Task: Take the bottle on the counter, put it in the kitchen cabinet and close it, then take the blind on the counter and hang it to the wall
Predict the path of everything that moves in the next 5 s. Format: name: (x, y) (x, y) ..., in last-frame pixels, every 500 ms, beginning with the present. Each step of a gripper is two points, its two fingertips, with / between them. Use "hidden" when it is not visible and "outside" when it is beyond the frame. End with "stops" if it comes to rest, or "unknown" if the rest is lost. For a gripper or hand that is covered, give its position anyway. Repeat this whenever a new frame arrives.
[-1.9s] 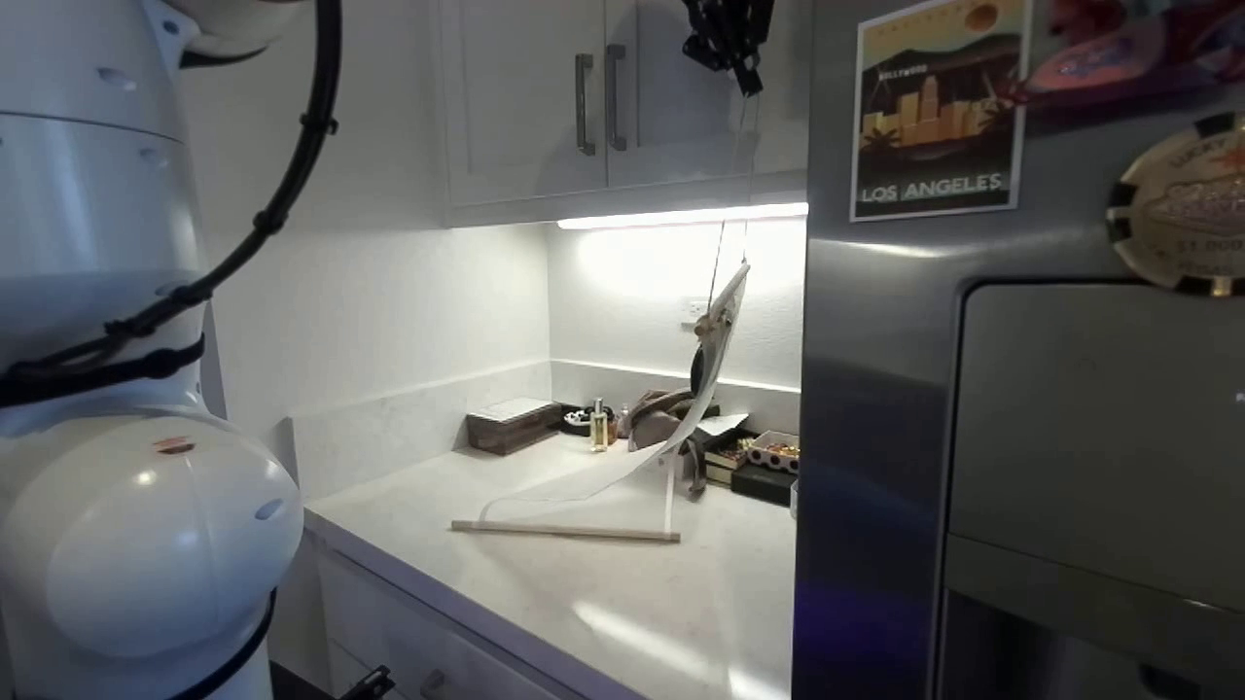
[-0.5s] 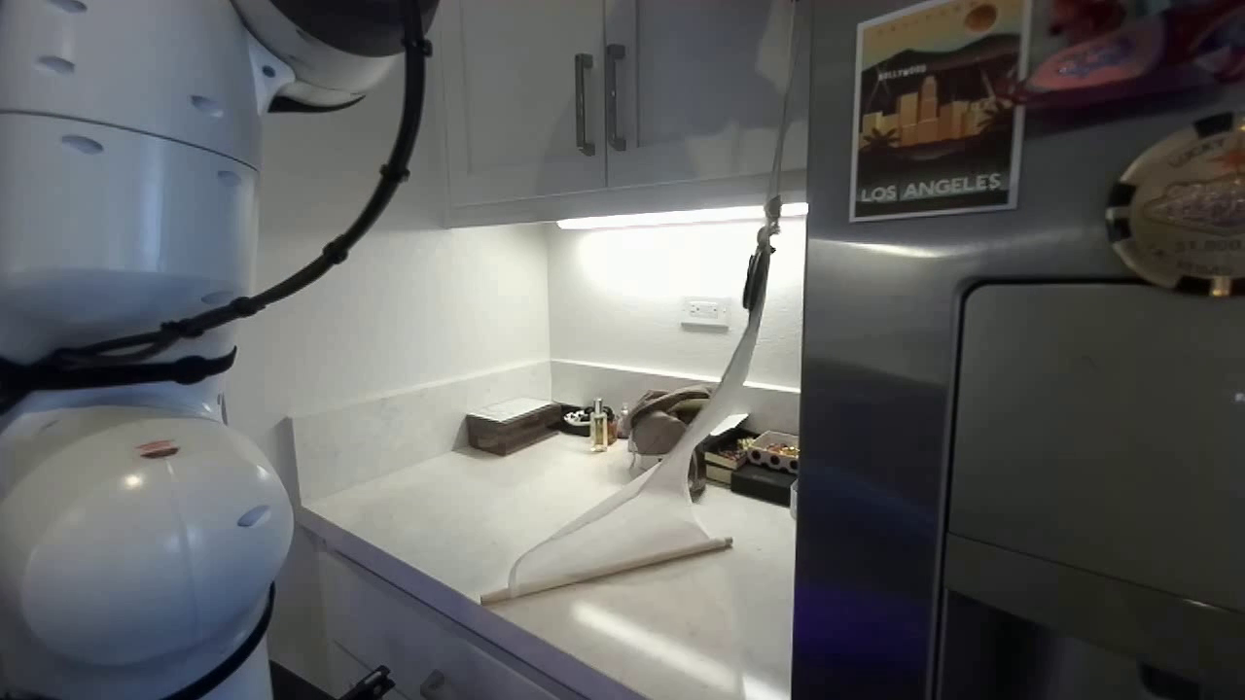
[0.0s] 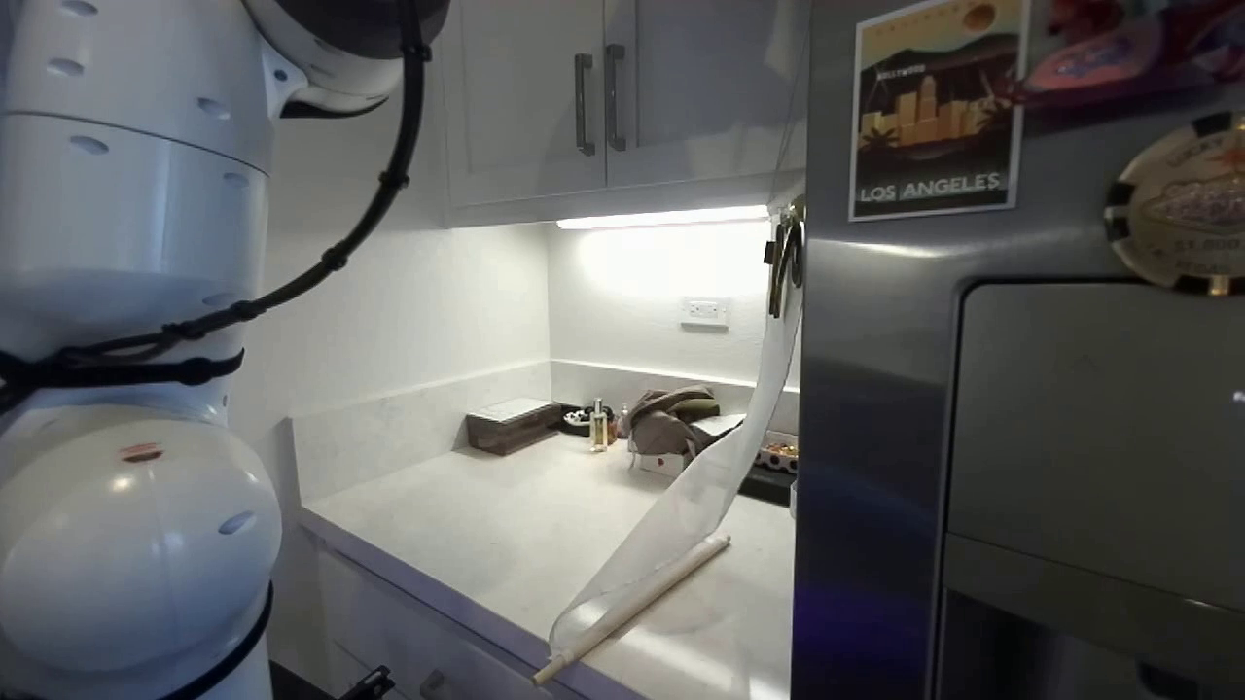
white mesh blind with wooden rods: (700, 500) (711, 514) (715, 532) (714, 532) (708, 524) (712, 529) (711, 532) (707, 531) (703, 535) (697, 543) (691, 550)

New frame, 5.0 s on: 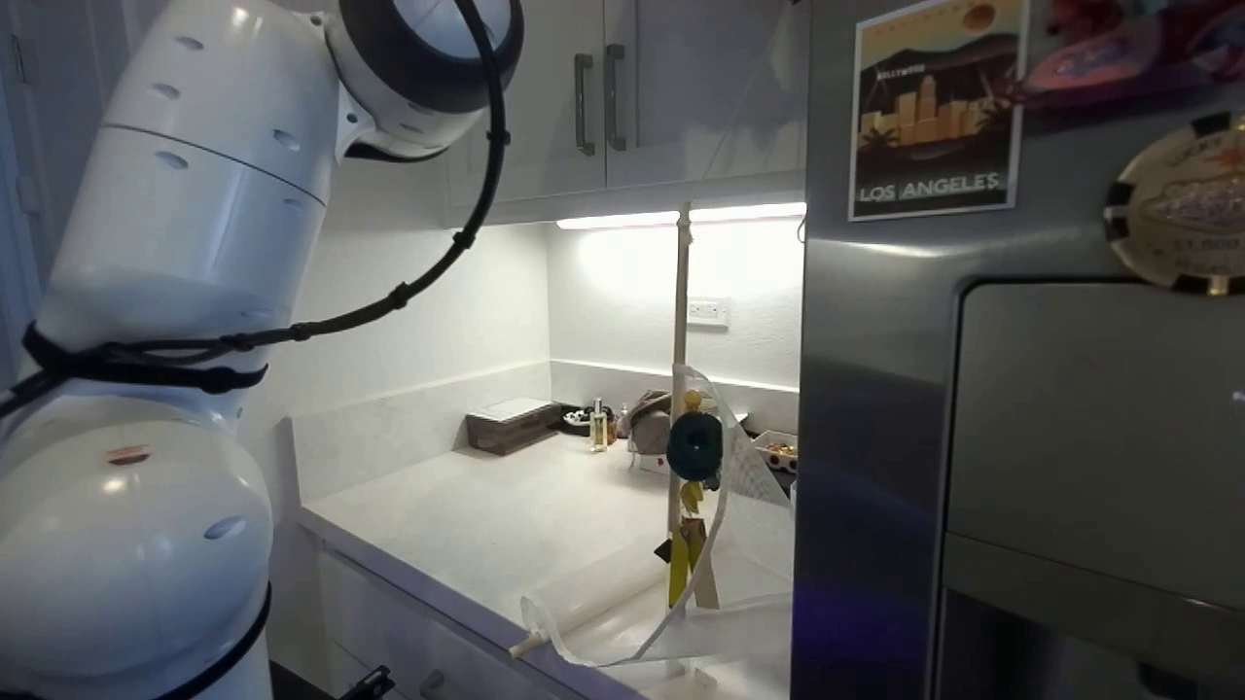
white mesh blind with wooden rods: (691, 550) (691, 556) (691, 560) (689, 567) (688, 574) (687, 579) (687, 577) (688, 572) (689, 564) (690, 556) (701, 541)
gripper: outside (801, 43)/(800, 44) (790, 88)/(789, 88) (776, 108)/(776, 108) (770, 95)/(769, 95) (779, 80)/(778, 81) (785, 75)/(784, 76) (807, 58)/(806, 58) (818, 4)/(818, 5) outside outside

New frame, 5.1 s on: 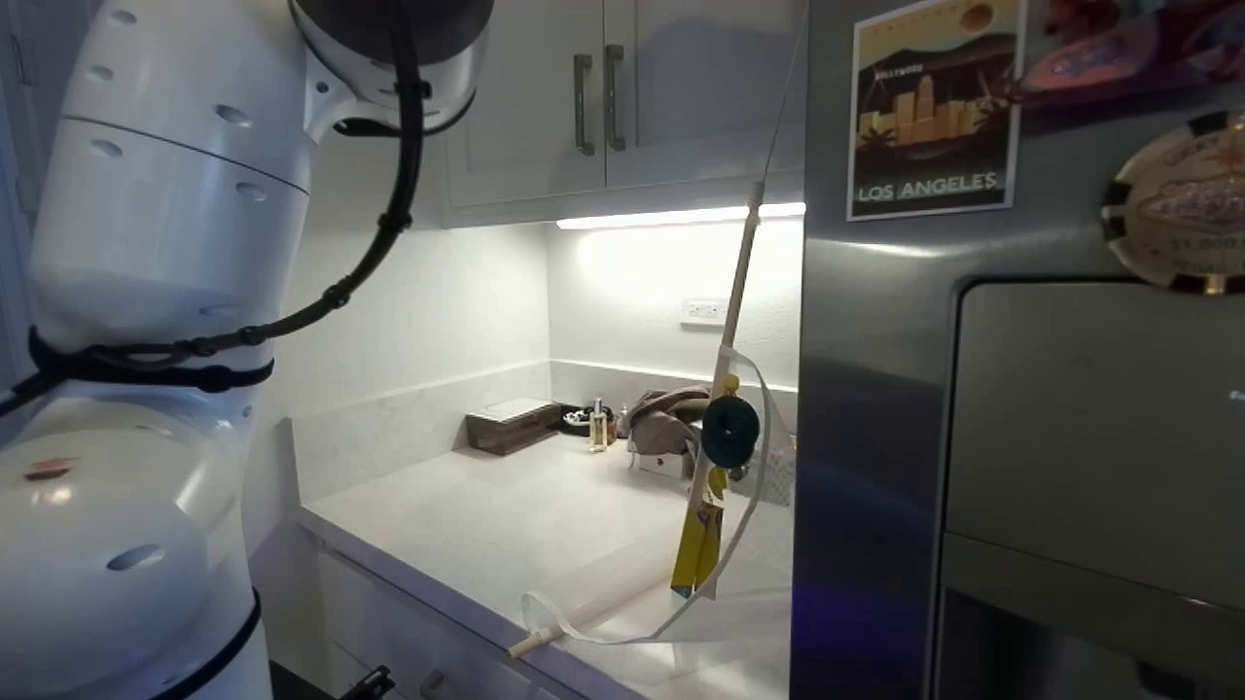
white mesh blind with wooden rods: (704, 537) (712, 524) (712, 526) (713, 534) (716, 549) (716, 550) (694, 588) (666, 630) (642, 646) stops

